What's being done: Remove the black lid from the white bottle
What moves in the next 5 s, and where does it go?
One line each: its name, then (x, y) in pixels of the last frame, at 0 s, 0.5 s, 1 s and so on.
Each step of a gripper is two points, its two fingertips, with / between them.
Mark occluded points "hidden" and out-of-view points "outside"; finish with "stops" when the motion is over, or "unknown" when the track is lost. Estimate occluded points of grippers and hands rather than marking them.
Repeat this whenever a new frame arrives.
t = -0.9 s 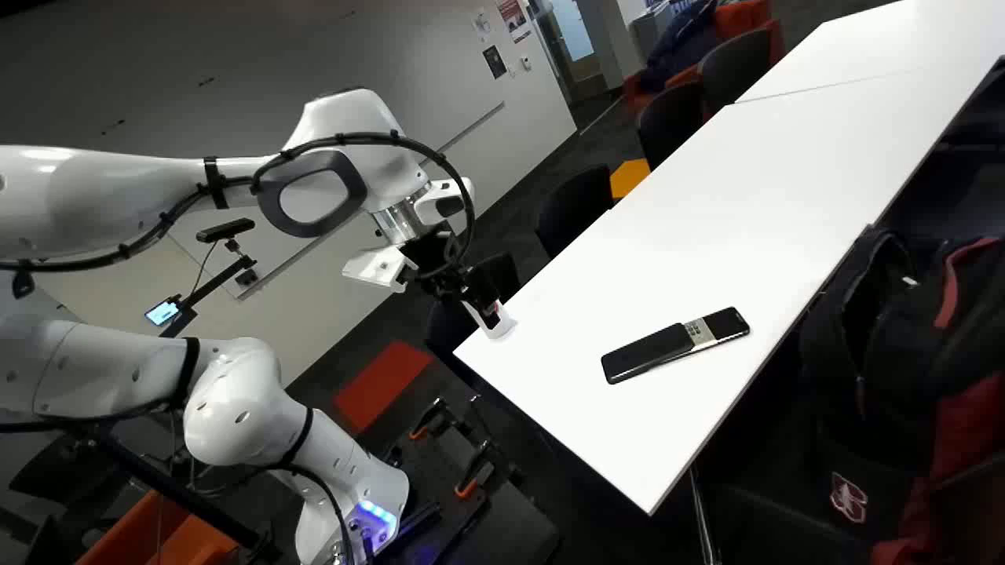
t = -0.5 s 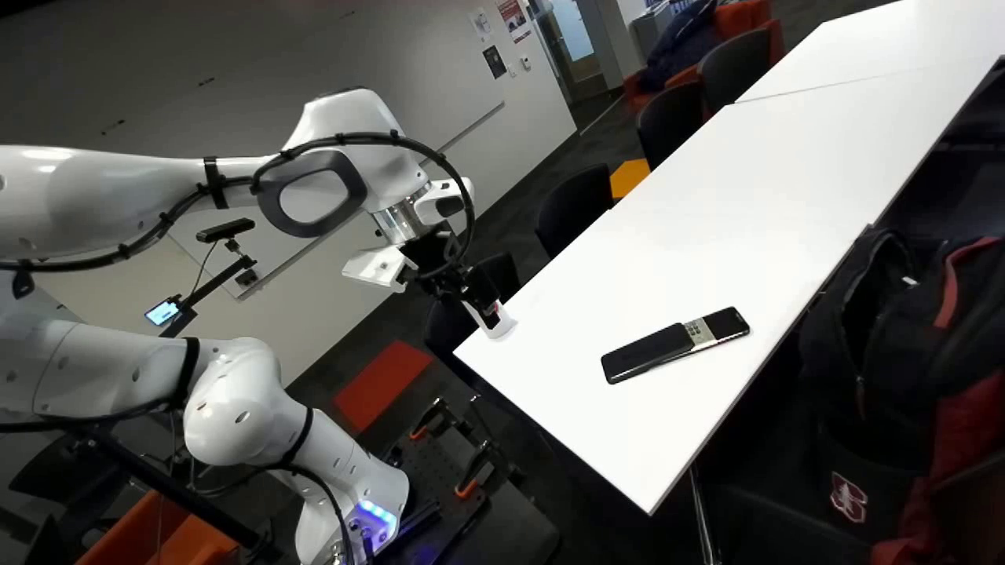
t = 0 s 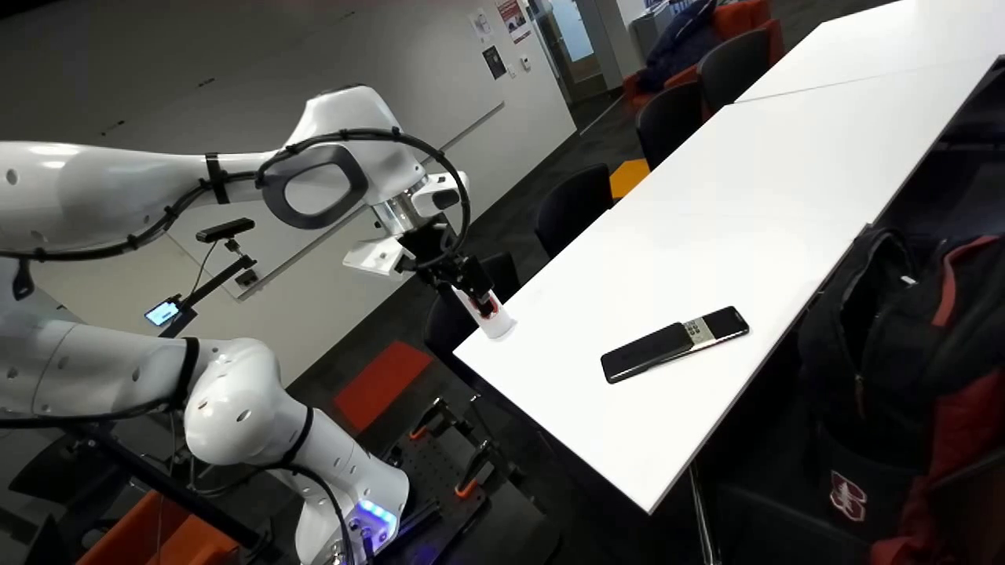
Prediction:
gripper: (491, 312)/(457, 304) (455, 274)/(431, 268) (453, 274)/(429, 269) (429, 261)/(411, 252) (440, 247)/(428, 239) (456, 250)/(443, 243) (457, 258)/(446, 252) (456, 265)/(448, 260) (454, 265)/(451, 263) (453, 263)/(450, 262) (449, 256)/(447, 255)

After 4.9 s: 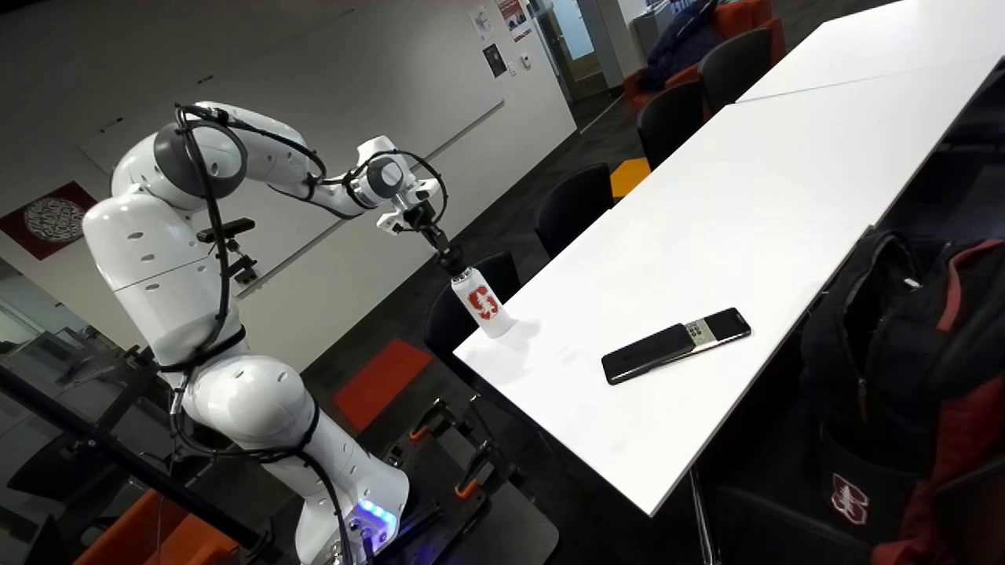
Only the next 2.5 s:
black bottle lid: (451, 261) (464, 251) (477, 242) (512, 260) (542, 298) (551, 319)
gripper: (451, 258)/(448, 257) (443, 247)/(440, 245) (463, 231)/(460, 230) (516, 257)/(511, 256) (543, 297)/(539, 295) (555, 321)/(550, 319)

